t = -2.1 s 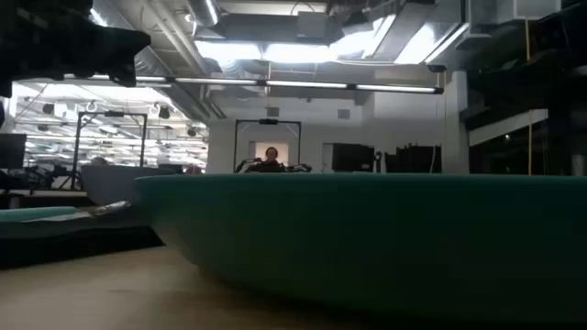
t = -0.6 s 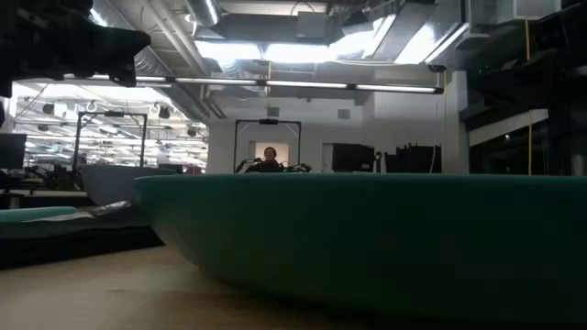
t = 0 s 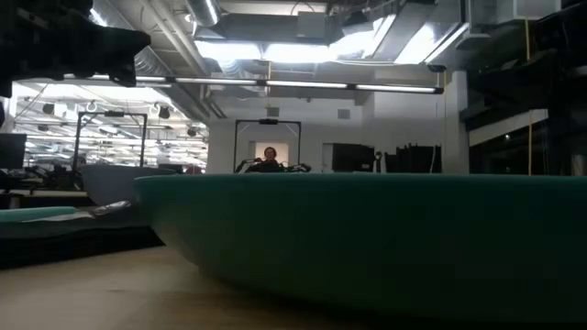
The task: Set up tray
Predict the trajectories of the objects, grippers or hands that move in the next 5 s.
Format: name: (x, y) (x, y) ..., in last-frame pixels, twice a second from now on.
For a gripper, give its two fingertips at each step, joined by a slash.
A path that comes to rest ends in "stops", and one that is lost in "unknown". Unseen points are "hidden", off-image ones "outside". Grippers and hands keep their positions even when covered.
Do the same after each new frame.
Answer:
robot's left gripper: (147, 40)/(147, 40) (147, 41)/(147, 40) (147, 40)/(147, 40) (147, 40)/(147, 40) (149, 41)/(148, 41) (170, 59)/(170, 59) (206, 57)/(206, 57) (212, 43)/(212, 43) (212, 36)/(212, 36) stops
robot's right gripper: (476, 84)/(470, 85) (476, 84)/(470, 85) (476, 84)/(470, 85) (476, 84)/(470, 85) (473, 82)/(468, 84) (459, 78)/(459, 78) (451, 68)/(451, 68) (418, 49)/(418, 49) (425, 66)/(425, 67) (486, 30)/(486, 30) outside

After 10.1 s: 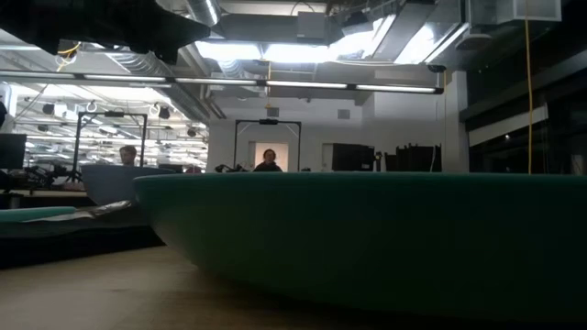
gray mug: hidden hidden hidden (547, 62) (493, 68) (409, 86) (362, 102) (335, 96) (329, 94) (321, 93) (308, 95)
robot's left gripper: (208, 31)/(208, 31) (208, 31)/(208, 31) (208, 30)/(208, 30) (208, 30)/(208, 30) (214, 22)/(214, 22) (220, 42)/(220, 42) (239, 32)/(239, 32) (257, 32)/(257, 32) (263, 39)/(265, 32) (279, 44)/(283, 28) (274, 49)/(279, 34)
robot's right gripper: outside outside outside outside (508, 37)/(507, 37) (405, 59)/(405, 59) (368, 74)/(368, 74) (344, 74)/(343, 74) (344, 74)/(343, 74) (333, 78)/(332, 78) (320, 79)/(319, 79)

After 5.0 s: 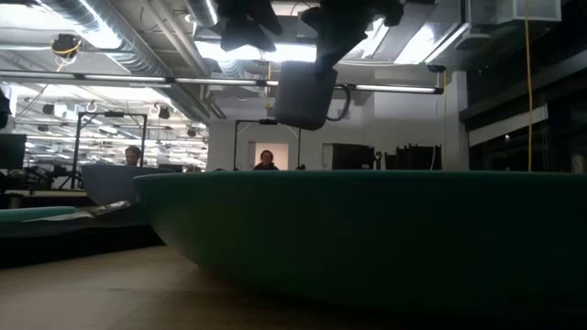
gray mug: (307, 95) (289, 86) (287, 87) (286, 89) (288, 86) (272, 90) (258, 93) (249, 113) (248, 140) (247, 164) (244, 175)
robot's left gripper: (274, 51)/(279, 35) (272, 59)/(278, 44) (267, 73)/(274, 61) (267, 82)/(272, 74) (269, 82)/(269, 81) (260, 83)/(260, 83) (250, 83)/(250, 83) (246, 98)/(246, 98) (239, 142)/(239, 142) (243, 153)/(243, 153) (244, 160)/(244, 160)
robot's right gripper: (318, 78)/(317, 78) (302, 71)/(301, 71) (298, 70)/(297, 70) (294, 68)/(294, 68) (283, 58)/(283, 58) (286, 50)/(282, 47) (320, 25)/(320, 25) (343, 62)/(343, 62) (350, 106)/(350, 106) (352, 111)/(352, 111) (352, 111)/(352, 111)

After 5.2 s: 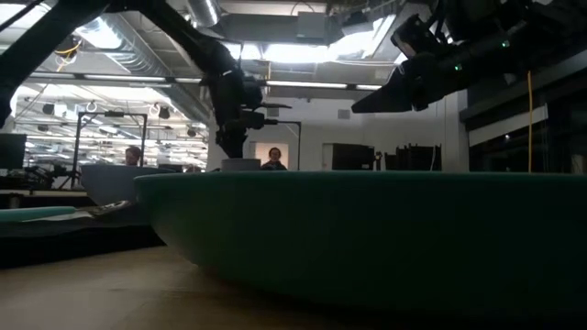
robot's left gripper: (240, 167)/(240, 167) (240, 169)/(240, 169) (240, 169)/(240, 169) (241, 170)/(241, 170) (241, 175)/(241, 175) (238, 176)/(239, 176) (239, 162)/(240, 162) (246, 122)/(247, 121) (239, 98)/(239, 98) (230, 98)/(230, 98) (228, 106)/(228, 106)

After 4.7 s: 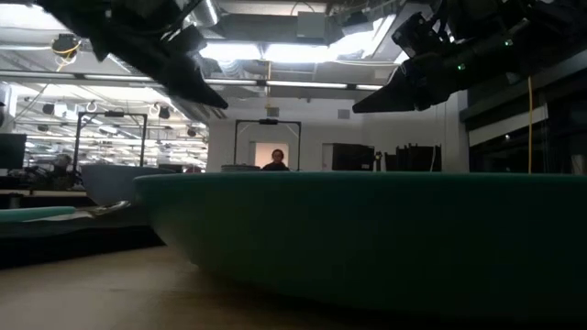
green shallow bowl: (383, 241) (383, 241) (383, 241) (383, 241) (383, 241) (383, 241) (383, 241) (383, 241) (383, 241) (362, 242) (326, 202)
robot's left gripper: (227, 106)/(227, 106) (230, 98)/(230, 98) (232, 82)/(232, 82) (230, 77)/(230, 77) (230, 79)/(230, 79) (229, 81)/(229, 81) (229, 81)/(229, 81) (229, 81)/(229, 81) (225, 89)/(225, 88) stops
robot's right gripper: (354, 112)/(353, 112) (353, 109)/(352, 109) (357, 106)/(357, 106) (385, 89)/(385, 89) (453, 111)/(453, 111) (569, 125)/(569, 126) (576, 135)/(577, 143) (562, 181)/(568, 186) (553, 220)/(564, 220) (546, 225)/(554, 227) (541, 223)/(542, 223)

